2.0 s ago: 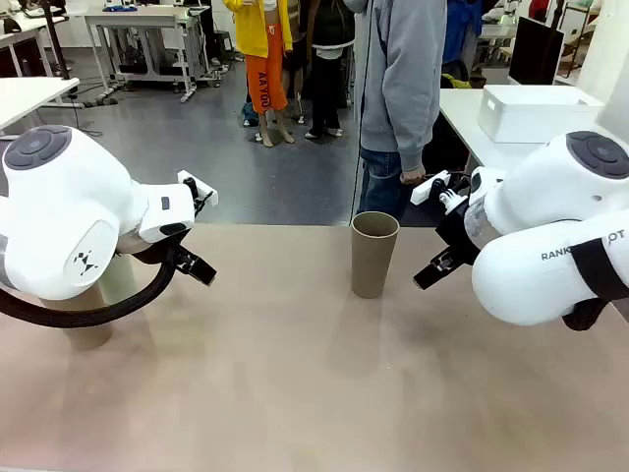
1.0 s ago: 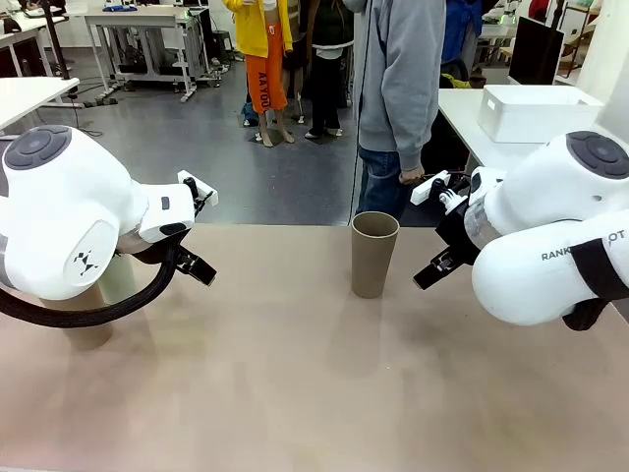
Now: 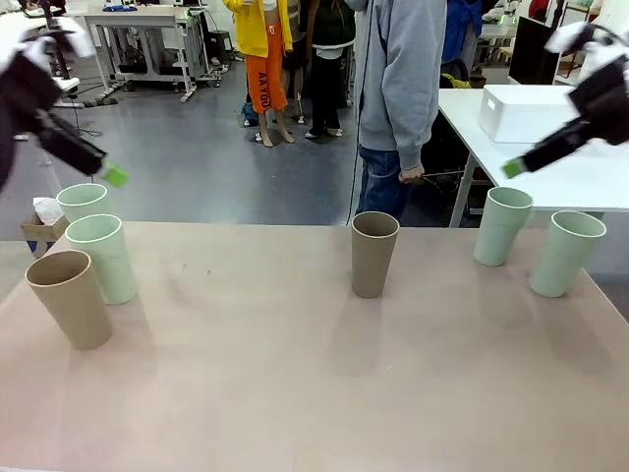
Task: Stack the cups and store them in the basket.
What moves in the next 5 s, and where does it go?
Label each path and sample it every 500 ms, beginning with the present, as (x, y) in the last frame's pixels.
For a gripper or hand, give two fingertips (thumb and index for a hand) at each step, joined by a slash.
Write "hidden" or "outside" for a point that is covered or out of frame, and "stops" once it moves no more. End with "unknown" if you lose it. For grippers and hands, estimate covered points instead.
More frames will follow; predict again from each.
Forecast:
hand on the left: outside outside outside outside outside outside outside (336, 185)/(330, 186) (288, 208)/(281, 208) (264, 218)/(257, 218) (271, 224)/(264, 224)
hand on the right: (400, 180)/(405, 181) (400, 180)/(405, 181) (400, 181)/(405, 182) (399, 181)/(404, 182) (398, 181)/(403, 182) (399, 181)/(404, 182) outside outside (393, 180)/(396, 182) (378, 193)/(382, 192) outside
robot's left gripper: (126, 182)/(108, 159) (28, 189)/(33, 164) outside/(9, 163) outside/(10, 167) stops
robot's right gripper: (532, 154)/(501, 172) (604, 174)/(590, 190) (614, 181)/(606, 194) (615, 185)/(606, 196) stops

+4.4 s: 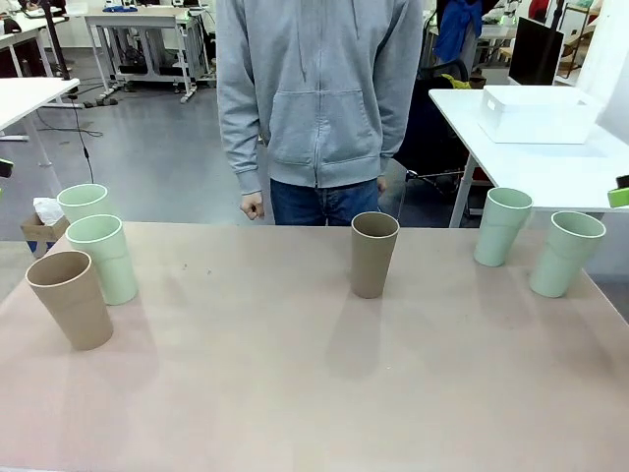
hand on the left: (262, 217)/(255, 216) (269, 223)/(262, 223) (276, 228)/(269, 229) (278, 228)/(271, 229) (271, 220)/(265, 219) stops
hand on the right: (378, 193)/(382, 192) outside outside outside (380, 209)/(385, 209) stops
robot's left gripper: outside/(9, 169) outside/(9, 169) outside/(9, 169) outside/(9, 169) outside/(6, 162) outside/(14, 120) outside outside outside/(0, 138) outside/(12, 156) outside/(12, 155)
robot's right gripper: (617, 186)/(609, 198) (617, 186)/(609, 198) (617, 186)/(609, 198) (617, 186)/(609, 198) (624, 181)/(617, 192) outside outside outside outside (611, 229)/outside (612, 228)/outside

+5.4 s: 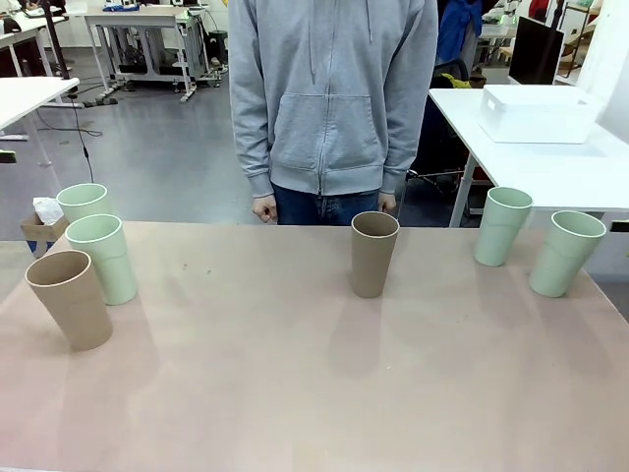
robot's left gripper: outside/(15, 157) (37, 204)/(53, 183) (44, 216)/(58, 194) (46, 225)/(63, 203) (49, 232)/(68, 211) (55, 231)/(73, 210) (70, 234)/(87, 214) (75, 232)/(93, 212) (84, 234)/(102, 214) (91, 238)/(108, 218) (95, 242)/(112, 222)
robot's right gripper: (611, 229)/outside (596, 241)/(611, 264) (586, 244)/(600, 268) (575, 247)/(587, 270) (572, 246)/(582, 268) (571, 248)/(582, 269) (569, 251)/(579, 271) (563, 253)/(574, 273) (561, 254)/(571, 274) (550, 255)/(561, 275) (543, 254)/(554, 273)

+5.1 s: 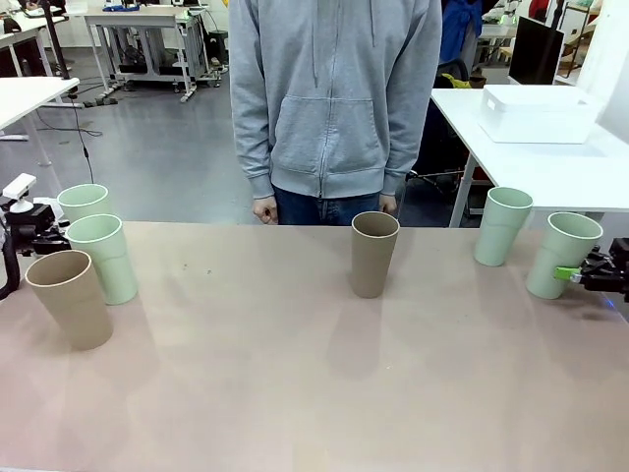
light green cup: (95, 223) (95, 223) (95, 223) (95, 223) (95, 223) (77, 201) (51, 153) (37, 136) (32, 144) (41, 163) (71, 191)
light green cup: (562, 255) (562, 255) (561, 255) (560, 255) (561, 256) (578, 236) (594, 207) (583, 208) (575, 212) (572, 213) (555, 206)
robot's left gripper: (96, 243)/(113, 223) (97, 242)/(114, 222) (97, 238)/(114, 219) (107, 233)/(114, 224) (98, 238)/(113, 220) (87, 228)/(103, 210) (58, 167)/(76, 147) (31, 121)/(54, 98) (30, 176)/(65, 150) (30, 176)/(65, 149) (76, 212)/(107, 181)
robot's right gripper: (543, 253)/(555, 271) (543, 252)/(554, 270) (539, 251)/(550, 267) (538, 254)/(542, 261) (540, 252)/(551, 267) (550, 240)/(561, 256) (579, 199)/(586, 217) (557, 204)/(560, 224) (548, 208)/(553, 227) (548, 209)/(554, 227) (530, 202)/(535, 222)

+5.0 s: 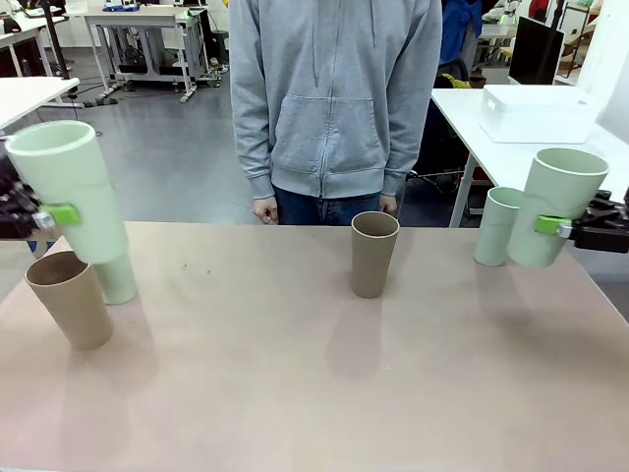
light green cup: (71, 191) (112, 228) (135, 238) (146, 250) (155, 247) (152, 243) (145, 232) (138, 222) stops
light green cup: (555, 206) (514, 216) (495, 238) (494, 242) (508, 235) (506, 239) stops
hand on the left: (276, 221)/(270, 220) (275, 221)/(269, 220) (275, 221)/(269, 220) (277, 221)/(271, 220) (278, 221)/(272, 220) (278, 221)/(272, 220) (277, 222)/(271, 221) (276, 222)/(270, 221) (276, 222)/(270, 221) (276, 222)/(270, 221) (192, 195)/(167, 195)
hand on the right: (379, 212)/(385, 213) (379, 212)/(385, 213) (379, 212)/(385, 213) (380, 212)/(386, 213) (381, 212)/(387, 213) (381, 213)/(387, 214) (381, 213)/(387, 214) (381, 213)/(387, 214) (381, 213)/(387, 214) (381, 213)/(387, 214) (459, 203)/(488, 200)
robot's left gripper: (76, 212)/(107, 181) (120, 254)/(149, 219) (146, 266)/(167, 231) (157, 275)/(175, 241) (167, 270)/(182, 237) (167, 270)/(182, 237) (164, 263)/(179, 229) (153, 247)/(168, 213) stops
robot's right gripper: (530, 202)/(535, 222) (490, 212)/(495, 232) (472, 233)/(476, 256) (473, 237)/(476, 259) (485, 230)/(489, 253) stops

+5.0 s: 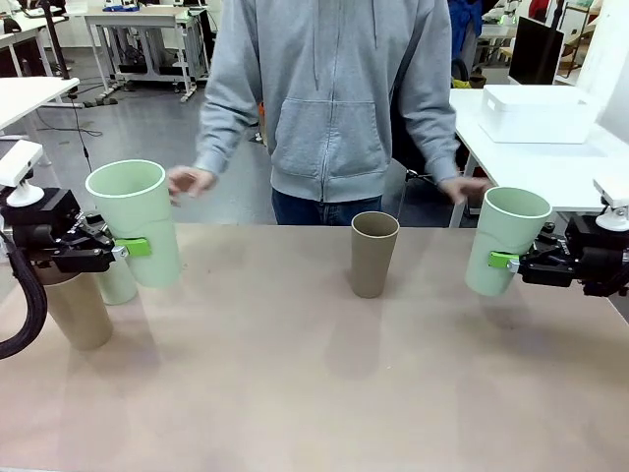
light green cup: (103, 259) hidden hidden hidden (110, 56) (116, 130) (124, 185) stops
light green cup: hidden hidden (489, 192) (513, 151) (544, 110) (532, 171) (517, 212) stops
brown cup: (72, 299) (72, 299) (72, 299) (72, 299) (72, 299) (72, 299) (72, 299) (73, 298) (78, 295) (130, 251) (155, 68)
brown cup: (374, 254) (374, 254) (374, 254) (374, 254) (374, 254) (374, 254) (374, 254) (374, 254) (374, 254) (378, 212) (486, 31)
hand on the left: (192, 195)/(167, 195) (168, 201)/(134, 202) (144, 207)/(102, 209) (141, 124)/(79, 121) (150, 23)/(65, 9) (160, 89)/(58, 68) (151, 151)/(61, 148) (92, 164)/(42, 158) (107, 249)/(56, 236) (157, 224)/(106, 218) (188, 43)/(114, 44)
hand on the right: (459, 203)/(488, 200) (466, 191)/(503, 191) (472, 179)/(517, 183) (489, 130)/(549, 117) (506, 83)/(582, 50) (496, 140)/(571, 129) (460, 180)/(518, 186) (356, 181)/(384, 188) (358, 206)/(374, 234) (370, 172)/(381, 200) (467, 0)/(506, 0)

